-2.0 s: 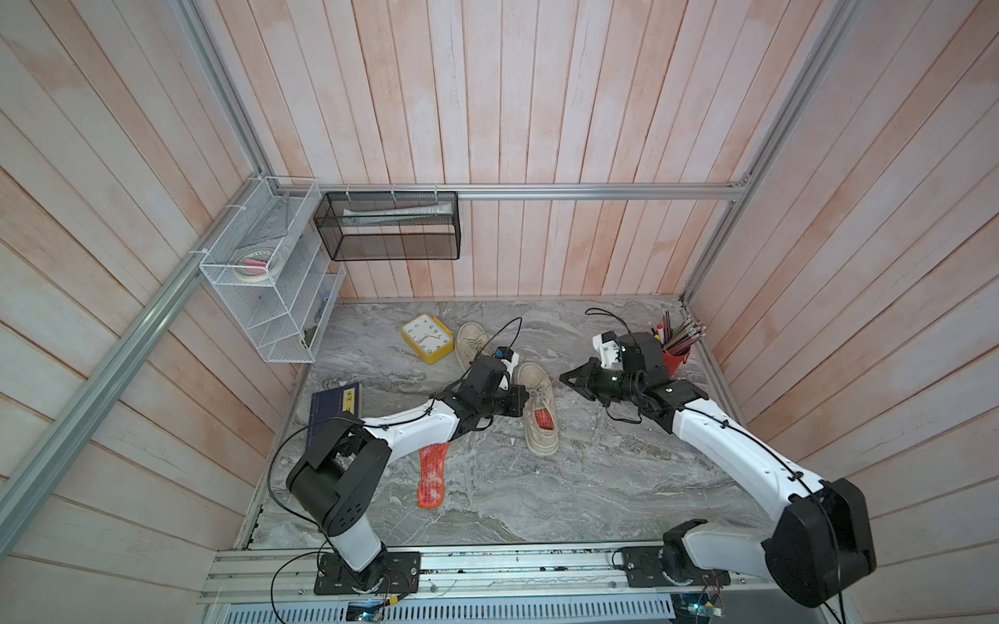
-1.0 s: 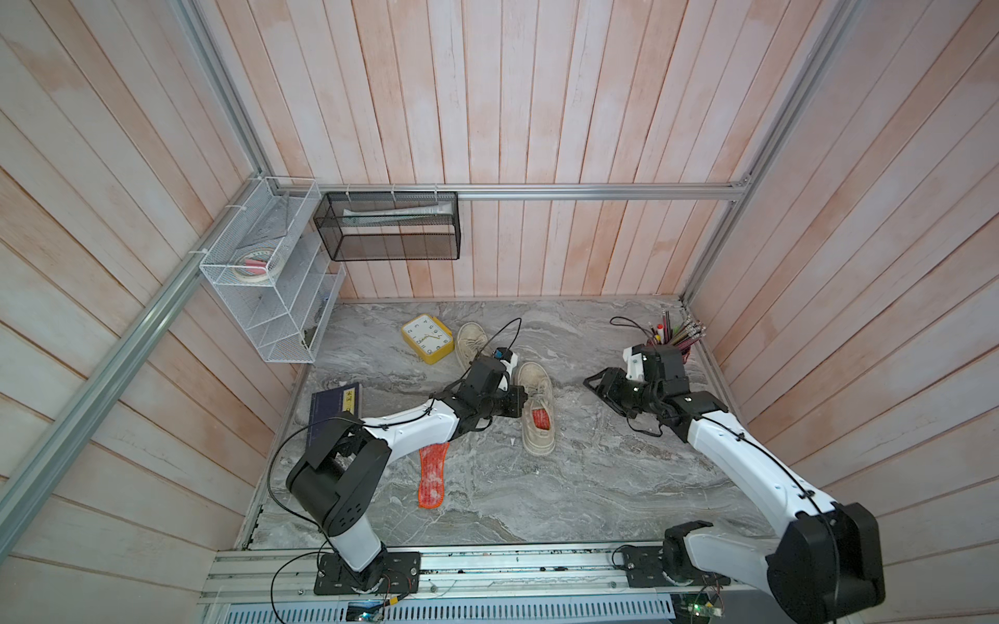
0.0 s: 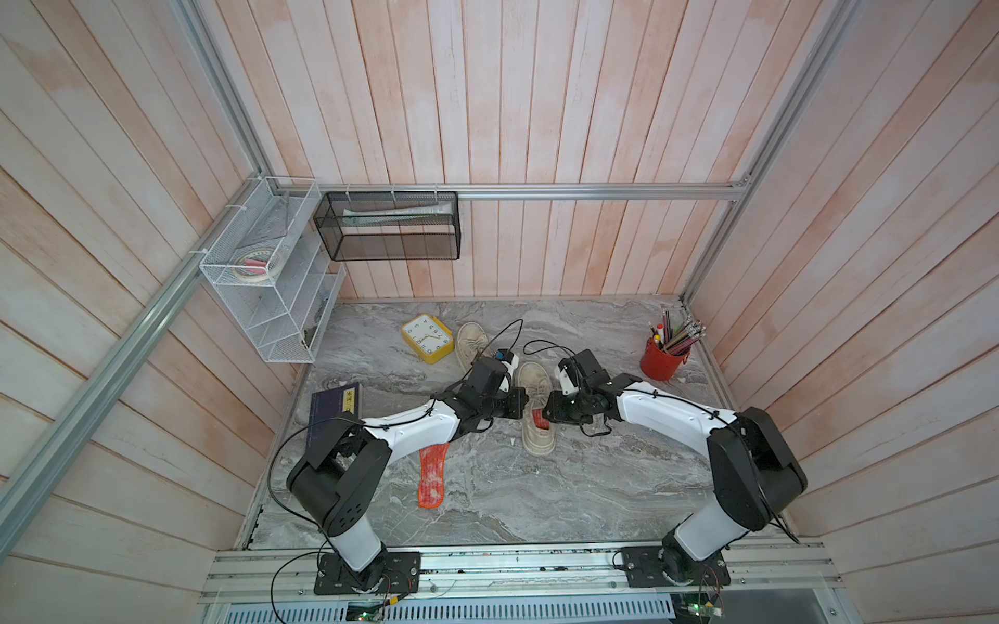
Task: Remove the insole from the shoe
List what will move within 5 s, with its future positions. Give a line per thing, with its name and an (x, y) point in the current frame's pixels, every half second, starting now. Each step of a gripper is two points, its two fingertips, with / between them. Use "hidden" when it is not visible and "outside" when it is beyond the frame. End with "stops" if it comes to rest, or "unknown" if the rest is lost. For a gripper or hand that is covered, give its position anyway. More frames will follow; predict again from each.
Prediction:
robot's left gripper: (527, 399)/(528, 399) (531, 400)/(531, 400) (512, 407)/(512, 407) (523, 379)/(523, 379) (537, 335)/(567, 336) (490, 368)/(514, 372) (515, 414)/(533, 414) (518, 405)/(530, 405) (528, 402)/(528, 402) (534, 411)/(535, 410) (541, 419)/(542, 419)
robot's right gripper: (543, 415)/(555, 416) (545, 410)/(545, 410) (545, 409)/(545, 410) (537, 402)/(552, 406) (560, 405)/(575, 411) (546, 417)/(558, 419) (538, 411)/(547, 413) (539, 409)/(543, 410) (544, 409)/(544, 409) (561, 407)/(562, 407) (540, 387)/(554, 406)

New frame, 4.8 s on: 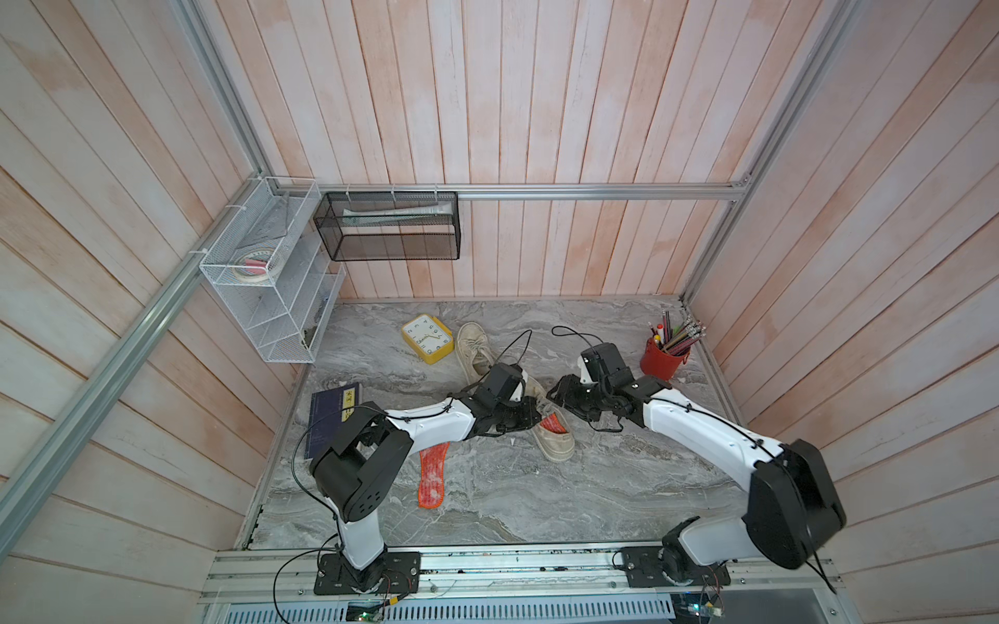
robot's right gripper: (548, 396)/(564, 405) (545, 405)/(555, 430) (542, 391)/(546, 413) (542, 387)/(546, 409) (542, 395)/(549, 420) (543, 389)/(547, 410) (542, 382)/(544, 402) (538, 375)/(547, 393) (560, 366)/(570, 382) (586, 354)/(603, 370) (538, 413)/(545, 414)

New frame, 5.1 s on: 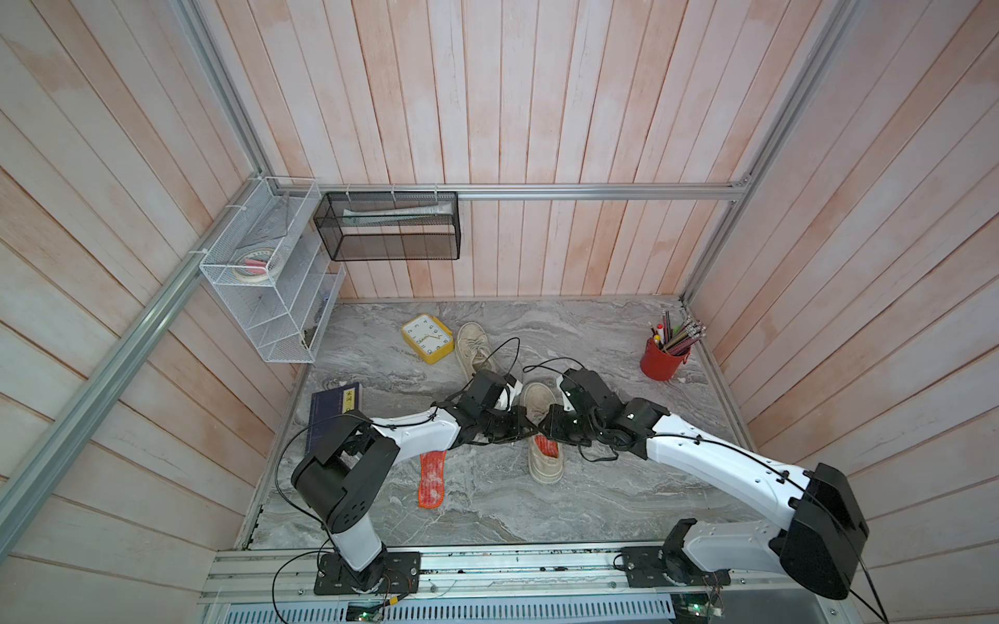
beige sneaker: (543, 431) (544, 431) (544, 428) (544, 424) (543, 419) (541, 413) (539, 413) (541, 407) (546, 407) (550, 418) (548, 421)
red-orange insole: (545, 434) (545, 434) (545, 430) (545, 426) (544, 421) (543, 416) (541, 415) (543, 411) (547, 414) (551, 424) (553, 425)
robot's left gripper: (537, 432)/(537, 431) (537, 431)/(537, 431) (534, 433)/(535, 433) (537, 430)/(537, 430) (536, 416)/(541, 416) (515, 439)/(541, 449) (522, 440)/(555, 461) (526, 435)/(550, 450) (523, 435)/(541, 446) (521, 435)/(542, 446) (520, 427)/(539, 429)
robot's right gripper: (539, 427)/(545, 428) (545, 449)/(555, 451) (536, 450)/(555, 451) (547, 445)/(549, 445) (548, 428)/(550, 429) (542, 423)/(544, 424) (536, 423)/(538, 424) (541, 419)/(542, 420) (553, 402)/(555, 403) (551, 426)/(552, 427) (552, 423)/(554, 424)

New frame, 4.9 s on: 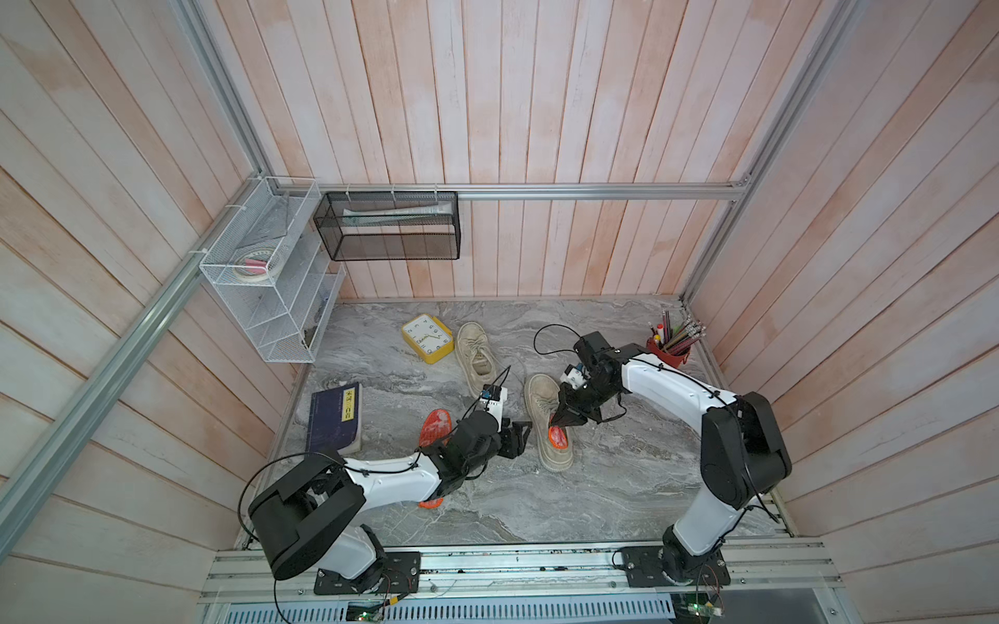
beige sneaker: (548, 421) (549, 419) (549, 419) (548, 420) (552, 418) (560, 411) (558, 403) (544, 386) (536, 375) stops
red-orange insole: (553, 426) (554, 424) (554, 423) (553, 424) (554, 423) (558, 420) (554, 427) (561, 428) (555, 446) (508, 452) (472, 450)
robot's left gripper: (511, 422)/(532, 426) (532, 433)/(550, 434) (529, 429)/(546, 427) (528, 433)/(545, 430) (540, 431)/(549, 429) (548, 423)/(551, 422) (544, 422)/(546, 421) (529, 401)/(531, 400) (517, 384)/(533, 380) (438, 396)/(457, 385) (390, 421)/(409, 407)
robot's right gripper: (552, 424)/(554, 425) (552, 422)/(553, 423) (552, 422)/(554, 422) (550, 423)/(552, 424) (549, 423)/(551, 424) (552, 415)/(554, 416) (540, 441)/(541, 442) (561, 435)/(563, 436) (568, 450)/(570, 451) (502, 471)/(504, 471) (460, 465)/(472, 468)

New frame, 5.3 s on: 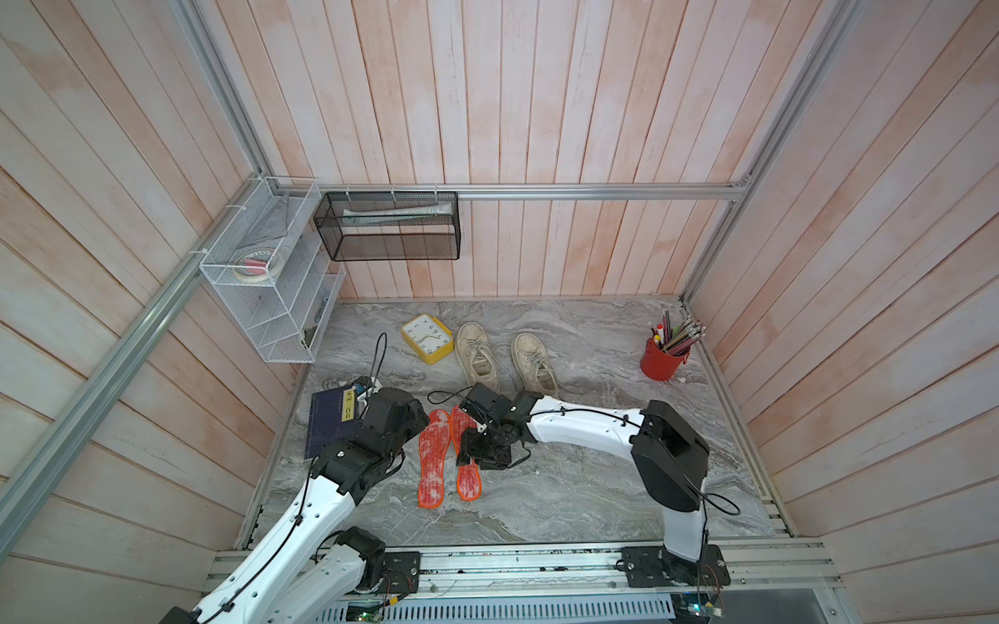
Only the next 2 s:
robot's left gripper: (396, 420)/(420, 404) (373, 393)/(408, 379) (354, 403)/(392, 393) (366, 382)/(403, 379) (362, 379)/(400, 375)
robot's right gripper: (458, 463)/(480, 467) (597, 370)/(618, 376) (630, 382)/(657, 383) (642, 384)/(679, 389) (643, 375)/(681, 381)

